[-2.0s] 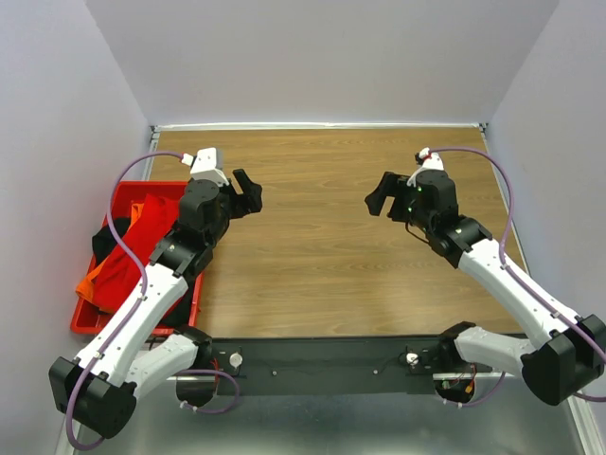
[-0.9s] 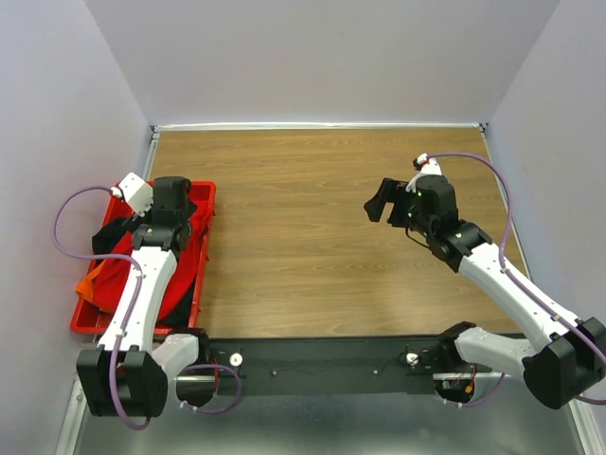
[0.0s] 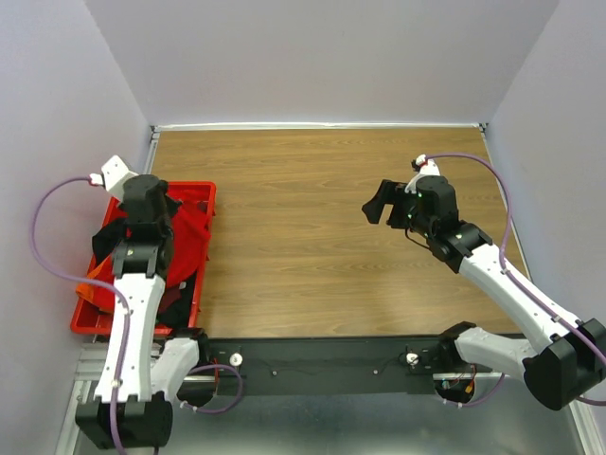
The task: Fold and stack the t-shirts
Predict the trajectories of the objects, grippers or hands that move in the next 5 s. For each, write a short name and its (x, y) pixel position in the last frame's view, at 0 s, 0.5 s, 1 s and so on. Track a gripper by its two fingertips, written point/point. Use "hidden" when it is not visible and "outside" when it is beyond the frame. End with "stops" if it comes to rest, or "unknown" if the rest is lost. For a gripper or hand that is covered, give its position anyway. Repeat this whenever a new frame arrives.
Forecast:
red t-shirt: (156, 246) (232, 192) (311, 214) (314, 219) (327, 219) (327, 219) (329, 218) (324, 209) (343, 190) (356, 179) (333, 208)
robot's left gripper: (161, 194)/(161, 194) (228, 144)/(228, 144) (317, 171)/(325, 171) (270, 193)/(277, 190) (257, 220)/(262, 218) (269, 229)/(278, 226) (285, 233)/(285, 233) (254, 185)/(254, 185) (226, 160)/(226, 160) (232, 168)/(232, 168) (251, 207)/(251, 207)
robot's right gripper: (365, 206)/(392, 209) (366, 198)/(393, 201) (367, 199)/(394, 201) (335, 234)/(361, 232) (304, 246)/(329, 239) (303, 246)/(324, 241) (320, 230)/(320, 230) (377, 182)/(377, 182) (434, 144)/(434, 144) (452, 111)/(454, 112) (397, 167)/(422, 175)

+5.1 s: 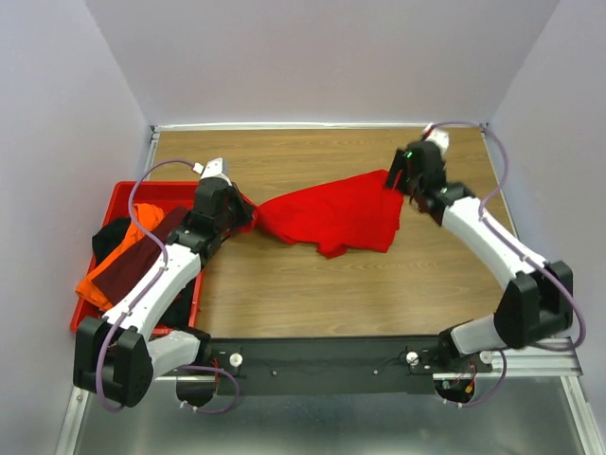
red t-shirt: (329, 212) (329, 212) (329, 212) (332, 211) (345, 206) (363, 200) (360, 204) (333, 218) (339, 220) (339, 220) (337, 215)
robot's left gripper: (251, 206)/(251, 206) (253, 202)/(253, 202) (252, 200)/(252, 200) (252, 201)/(252, 201) (251, 200)/(251, 200) (257, 218)/(263, 217) (258, 207)/(268, 204) (281, 179)/(290, 177) (293, 174)/(303, 173) (299, 176)/(306, 177) (296, 169)/(296, 169)
robot's right gripper: (392, 176)/(416, 182) (362, 244)/(385, 247) (380, 237)/(399, 242) (381, 237)/(385, 238) (410, 171)/(410, 171) (431, 131)/(431, 131) (429, 144)/(429, 144) (375, 226)/(375, 226) (377, 241)/(377, 241) (378, 241)/(378, 241) (386, 215)/(386, 215)

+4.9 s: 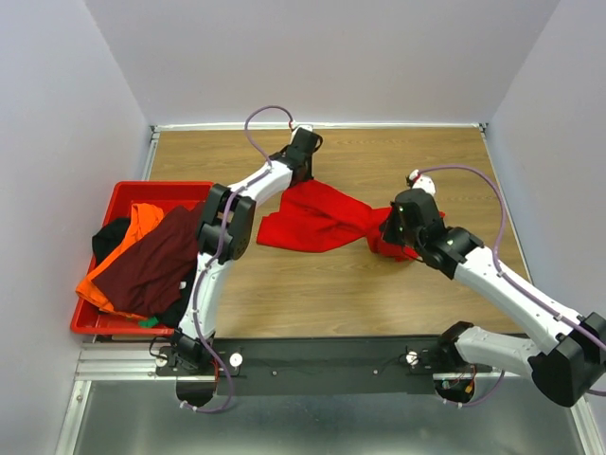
red t-shirt: (339, 220) (330, 196) (336, 182) (340, 179) (332, 146) (338, 130) (333, 159) (330, 184) (331, 190) (331, 191) (337, 191)
robot's left gripper: (300, 175)/(300, 175) (261, 125)/(261, 125) (198, 124)/(198, 124) (196, 97)/(196, 97) (206, 32)/(206, 32) (198, 22)/(198, 22) (227, 172)/(227, 172) (229, 210)/(229, 210) (226, 222)/(230, 219) (232, 206)/(234, 205) (246, 212)/(248, 210)
robot's right gripper: (382, 227)/(382, 227) (418, 168)/(418, 168) (475, 132)/(475, 132) (478, 77)/(478, 77) (444, 14)/(444, 14) (446, 20)/(446, 20) (419, 185)/(419, 185) (421, 223)/(421, 223) (417, 229)/(427, 233) (420, 215)/(433, 222) (437, 216)/(441, 219)

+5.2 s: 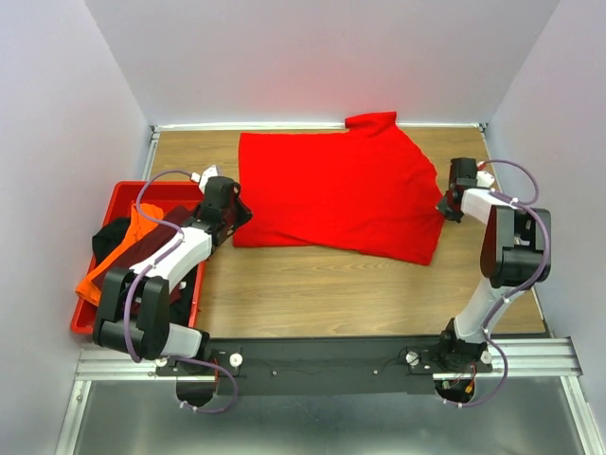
red t-shirt: (341, 191) (357, 194) stops
robot's left gripper: (247, 212)/(249, 211) (254, 218)/(256, 217) (272, 226)/(274, 225) (280, 235)/(284, 234) (289, 245)/(291, 245) (287, 252)/(287, 252) (264, 237)/(270, 235) (255, 234)/(260, 232) (257, 234)/(262, 232) (258, 232)/(263, 230) (262, 231)/(267, 229)
robot's right gripper: (447, 215)/(447, 215) (456, 215)/(458, 217) (423, 200)/(434, 209) (404, 212)/(416, 219) (387, 220)/(400, 225) (336, 224)/(349, 225) (306, 238)/(321, 234) (302, 243)/(317, 238) (309, 243)/(311, 242) (316, 249)/(316, 249) (319, 263)/(319, 263)

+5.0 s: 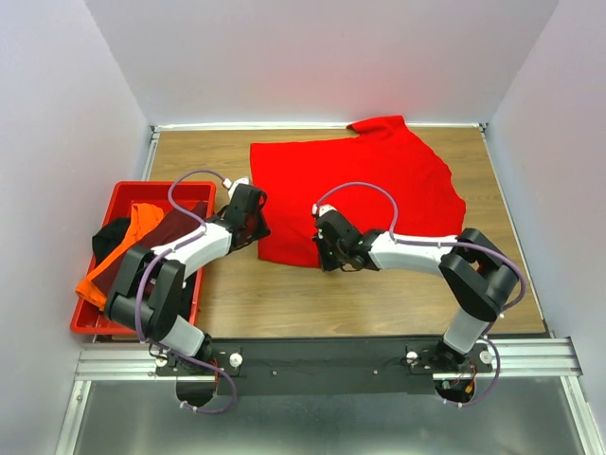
robot's left gripper: (262, 231)/(267, 229) (267, 235)/(272, 234) (269, 245)/(270, 245) (269, 255)/(269, 255) (267, 262)/(267, 262) (258, 247)/(260, 247) (252, 246)/(255, 245) (255, 249)/(259, 248) (274, 248)/(275, 248) (274, 245)/(275, 245) (269, 232)/(270, 232)
robot's right gripper: (319, 263)/(319, 263) (309, 266)/(310, 265) (301, 267)/(302, 266) (299, 269)/(305, 266) (278, 243)/(284, 240) (273, 250)/(278, 247) (274, 262)/(274, 262) (272, 277)/(278, 273) (348, 236)/(360, 237) (401, 249)/(420, 258) (414, 253)/(431, 266)

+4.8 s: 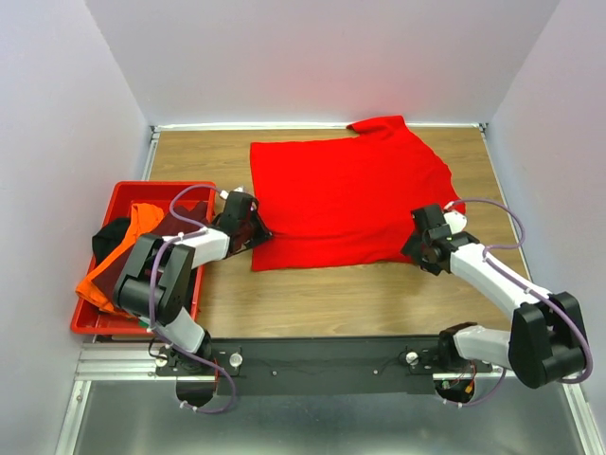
robot's left gripper: (271, 236)/(272, 235) (268, 232)/(268, 231) (268, 236)/(268, 236) (264, 248)/(268, 245) (262, 276)/(268, 273) (256, 278)/(267, 272) (244, 255)/(244, 255) (233, 241)/(233, 241) (235, 237)/(235, 237) (239, 232)/(239, 232) (242, 234)/(242, 234)
robot's right gripper: (408, 252)/(426, 264) (415, 259)/(432, 271) (424, 253)/(424, 253) (421, 253)/(421, 253) (419, 254)/(419, 254) (419, 254)/(419, 254) (418, 256)/(418, 256) (406, 270)/(407, 270) (411, 271)/(426, 282) (424, 276)/(436, 287) (433, 261)/(433, 261)

